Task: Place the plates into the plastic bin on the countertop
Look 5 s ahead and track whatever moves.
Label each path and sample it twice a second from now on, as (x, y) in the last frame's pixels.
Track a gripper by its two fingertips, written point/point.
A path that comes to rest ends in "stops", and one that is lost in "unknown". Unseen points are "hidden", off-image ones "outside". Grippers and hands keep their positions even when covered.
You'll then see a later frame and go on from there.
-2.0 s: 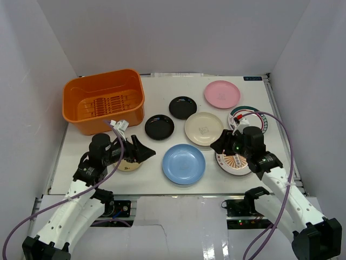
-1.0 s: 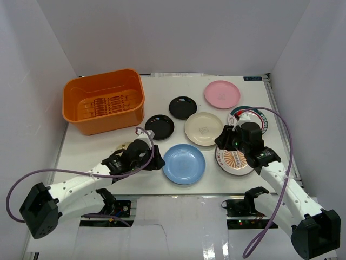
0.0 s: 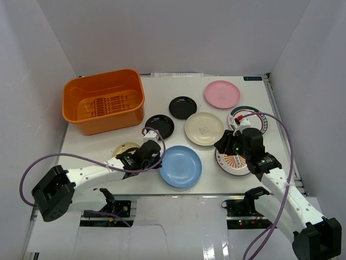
blue plate: (181, 166) (152, 87) (118, 95) (114, 105) stops
large cream plate: (204, 129) (204, 129) (204, 129) (204, 129) (204, 129) (204, 127) (203, 120) (190, 113) (158, 75) (107, 82) (106, 100)
robot's left gripper: (161, 160)/(161, 160) (130, 93)/(130, 93) (91, 102)/(91, 102) (94, 111)/(97, 109) (90, 100)/(103, 90) (147, 112)/(161, 111) (169, 132)/(183, 132) (179, 126)/(179, 126) (152, 87)/(152, 87) (95, 98)/(95, 98) (87, 110)/(96, 101)
robot's right gripper: (215, 144)/(221, 144) (219, 137)/(221, 137) (213, 144)/(216, 143) (214, 136)/(221, 137) (220, 127)/(227, 128) (222, 128)/(223, 128) (225, 118)/(225, 118) (217, 121)/(217, 121) (210, 115)/(220, 116) (223, 100)/(231, 101) (233, 97)/(241, 99)

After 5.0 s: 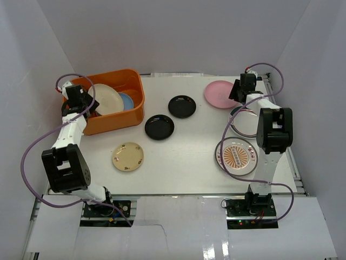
large cream plate: (105, 100) (114, 104) (115, 105) (115, 105) (115, 105) (115, 105) hidden hidden hidden hidden hidden
pink plate: (222, 94) (222, 94) (219, 91) (189, 112) (175, 114) (112, 89) (115, 103) stops
robot's left gripper: (88, 109)/(95, 103) (93, 98)/(105, 88) (138, 92)/(152, 89) (163, 108)/(173, 107) (157, 113)/(157, 113) (93, 91)/(93, 91) (89, 109)/(100, 98) (145, 103)/(157, 101) (198, 147)/(208, 147) (214, 150)/(221, 149) (218, 154)/(218, 154)
robot's right gripper: (233, 96)/(241, 99) (237, 99)/(240, 100) (240, 88)/(240, 88) (208, 110)/(208, 110) (199, 118)/(208, 118) (199, 135)/(207, 135) (200, 136)/(209, 136) (222, 117)/(222, 117) (249, 118)/(253, 122) (245, 122)/(248, 125) (246, 120)/(250, 125)

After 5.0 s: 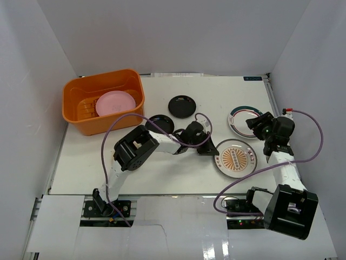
orange sunburst plate: (235, 158) (207, 138) (140, 80) (108, 100) (113, 105) (116, 105) (116, 105) (116, 105) (116, 105) (116, 105) hidden
green-rimmed white plate: (248, 122) (248, 122) (247, 121) (242, 117) (229, 102) (184, 101) (165, 118) (126, 81) (104, 104) (111, 106) (117, 103)
robot's left gripper: (218, 154)/(218, 154) (190, 140)/(190, 140) (116, 87)/(116, 87) (94, 108)/(94, 108) (91, 113)/(99, 101) (133, 106)/(144, 102) (147, 118)/(147, 118) (111, 86)/(111, 86) (92, 110)/(92, 110) (86, 112)/(95, 99) (112, 108)/(125, 102)
robot's right gripper: (248, 120)/(253, 126) (257, 126)/(264, 136) (252, 129)/(256, 137) (248, 131)/(248, 131) (238, 115)/(238, 115) (201, 109)/(201, 109) (183, 123)/(183, 123) (184, 126)/(191, 125) (185, 129)/(194, 129) (179, 138)/(185, 140) (155, 155)/(160, 156)

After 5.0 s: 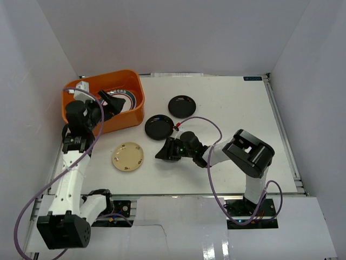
small black plate: (159, 127) (159, 127) (158, 127) (165, 130) (159, 109) (132, 78) (103, 96) (110, 104) (112, 104) stops
small tan patterned plate: (128, 157) (128, 157) (128, 157) (128, 157) (128, 157) (128, 157) (128, 157) (128, 157) (148, 150) (158, 143) (154, 99)
robot's left gripper: (111, 105)/(124, 99) (133, 133)/(144, 132) (140, 138)/(151, 138) (141, 137)/(151, 135) (154, 135)/(154, 135) (121, 85)/(121, 85) (93, 106)/(93, 106) (91, 111)/(99, 99) (115, 110)/(126, 105) (144, 143)/(151, 140) (154, 113)/(154, 113)
robot's right gripper: (156, 155)/(161, 156) (155, 148)/(161, 150) (166, 130)/(168, 131) (182, 140)/(182, 140) (182, 136)/(182, 136) (178, 140)/(185, 140) (157, 149)/(166, 147) (141, 152)/(146, 151) (154, 158)/(154, 158) (172, 139)/(172, 139) (184, 116)/(189, 118)

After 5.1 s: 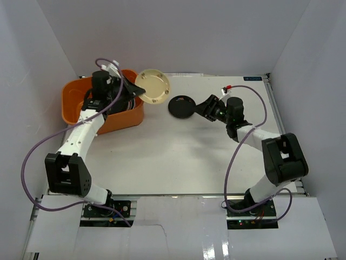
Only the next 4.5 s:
small tan patterned plate: (152, 86) (98, 86) (105, 101) (112, 103) stops
small black plate: (182, 107) (182, 107) (183, 109) (179, 112) (171, 115) (127, 98) (107, 95) (111, 103) stops
robot's left gripper: (144, 91)/(144, 91) (93, 93)/(93, 93) (93, 110)/(99, 102) (96, 96)/(108, 86) (155, 117)/(159, 116) (130, 94)/(130, 94) (97, 103)/(97, 103) (87, 101)/(97, 89) (111, 97)/(126, 96) (123, 117)/(138, 128)
robot's right gripper: (191, 108)/(197, 111) (190, 108)/(197, 112) (190, 110)/(191, 110) (197, 113)/(197, 113) (182, 116)/(182, 116) (182, 124)/(190, 125) (184, 135)/(192, 136) (184, 135)/(192, 136) (199, 106)/(213, 101) (234, 102)/(253, 100)

